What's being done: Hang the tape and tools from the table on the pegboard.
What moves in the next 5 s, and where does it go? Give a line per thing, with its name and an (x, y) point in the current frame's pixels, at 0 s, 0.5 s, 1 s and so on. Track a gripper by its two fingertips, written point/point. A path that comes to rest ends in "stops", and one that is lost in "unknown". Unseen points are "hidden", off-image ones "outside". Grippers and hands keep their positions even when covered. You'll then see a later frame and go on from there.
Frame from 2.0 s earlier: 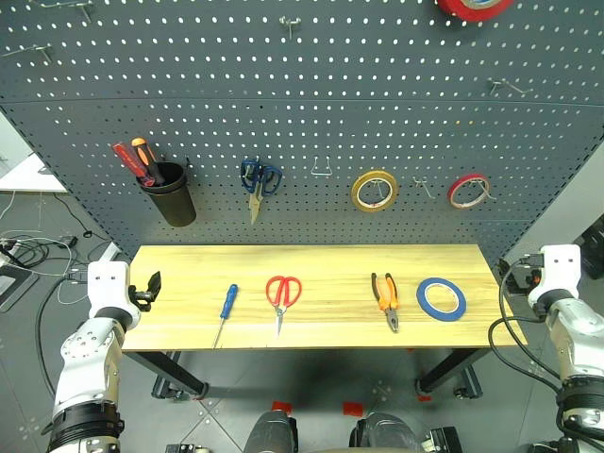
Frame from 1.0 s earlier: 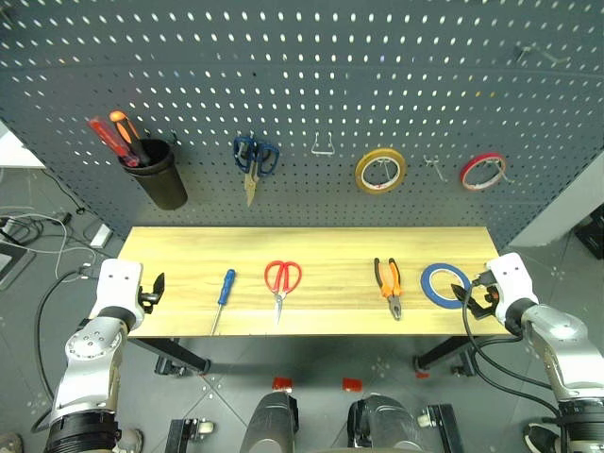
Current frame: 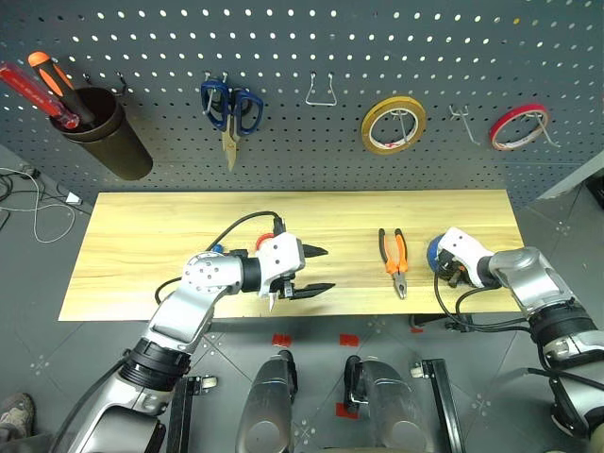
blue tape roll: (452, 258) (469, 215) (472, 162) (461, 145) (446, 138) (444, 137) (457, 139) (467, 143) (463, 141) (454, 140) (460, 141)
orange and black pliers: (394, 261) (391, 259) (393, 260) (391, 259) (392, 258) (394, 253) (312, 175) (279, 47) (311, 35) (319, 59) (323, 67)
left gripper: (328, 252)/(336, 284) (343, 215)/(359, 246) (345, 199)/(363, 230) (286, 241)/(295, 272) (277, 267)/(280, 299) (289, 261)/(295, 293) (246, 239)/(266, 260) (240, 184)/(267, 202) (253, 186)/(278, 205) (251, 196)/(282, 214) (251, 223)/(280, 236)
right gripper: (444, 275)/(461, 266) (451, 235)/(509, 239) (451, 181)/(513, 191) (397, 235)/(435, 232) (378, 261)/(412, 258) (390, 255)/(401, 253) (304, 184)/(321, 178) (267, 61)/(292, 50) (294, 56)/(320, 47) (298, 83)/(345, 60) (307, 154)/(349, 127)

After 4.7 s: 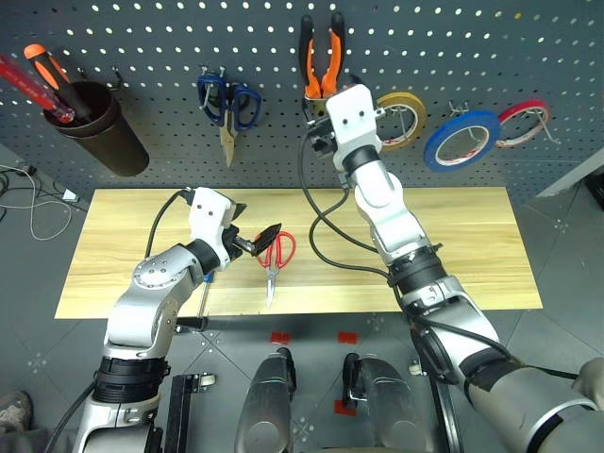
blue tape roll: (462, 141) (458, 141) (455, 141) (460, 142) (457, 142) (459, 143) (460, 143) (460, 142) (455, 142) (451, 142) (448, 142)
red-handled scissors: (274, 260) (275, 259) (277, 258) (275, 253) (254, 223) (240, 185) (229, 147) (222, 134) (225, 128) stops
left gripper: (247, 205)/(281, 224) (253, 235)/(280, 245) (258, 265)/(278, 266) (262, 264)/(268, 266) (239, 237)/(246, 239) (222, 203)/(231, 205) (211, 170)/(220, 173) (205, 155)/(214, 158) (201, 164)/(234, 165) (185, 211)/(236, 212) (179, 268)/(215, 269)
right gripper: (304, 98)/(353, 75) (310, 191)/(346, 162) (316, 284)/(339, 249) (330, 295)/(351, 260) (337, 278)/(359, 237) (337, 243)/(365, 200) (335, 200)/(372, 161) (330, 191)/(367, 150) (321, 188)/(360, 146) (307, 222)/(341, 181) (293, 277)/(317, 236)

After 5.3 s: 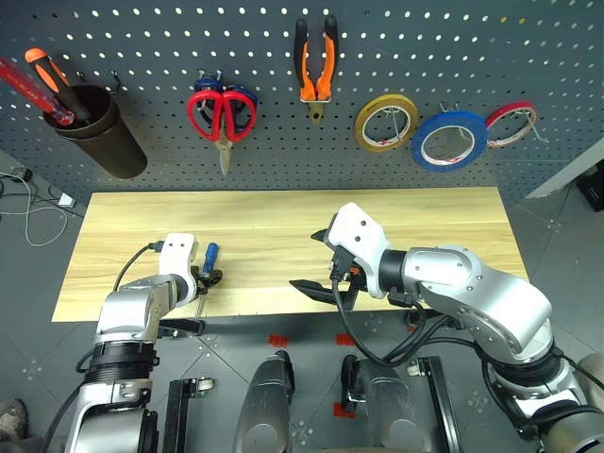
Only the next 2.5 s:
orange and black pliers: (316, 69) (312, 69) (329, 72) (325, 72) (321, 72) (320, 75)
red-handled scissors: (222, 124) (217, 125) (234, 122) (228, 124) stops
blue-handled screwdriver: (206, 276) (201, 269) (119, 192) (45, 33) (33, 47) (109, 109)
left gripper: (193, 272)/(220, 274) (197, 264)/(207, 265) (111, 195)/(126, 192) (25, 15)/(51, 11) (11, 41)/(37, 37) (14, 48)/(75, 50)
right gripper: (289, 281)/(311, 237) (298, 274)/(318, 226) (293, 231)/(324, 182) (298, 212)/(332, 174) (273, 189)/(311, 144) (273, 191)/(311, 146)

